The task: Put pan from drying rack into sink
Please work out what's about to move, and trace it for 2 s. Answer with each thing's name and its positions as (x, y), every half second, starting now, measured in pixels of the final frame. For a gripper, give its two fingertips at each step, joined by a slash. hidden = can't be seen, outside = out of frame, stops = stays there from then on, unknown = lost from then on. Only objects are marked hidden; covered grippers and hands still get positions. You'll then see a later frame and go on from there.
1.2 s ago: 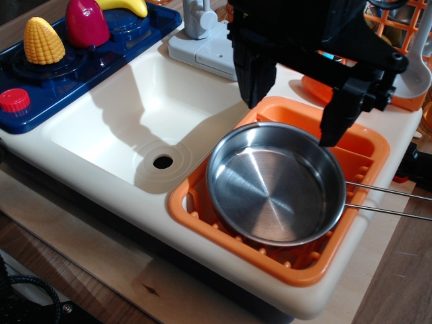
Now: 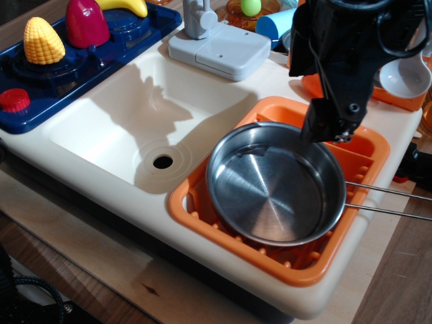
black robot gripper: (307, 93)/(303, 147) (307, 106)/(285, 159) (292, 127)/(269, 179) (277, 136)/(264, 172) (271, 138)/(267, 146)

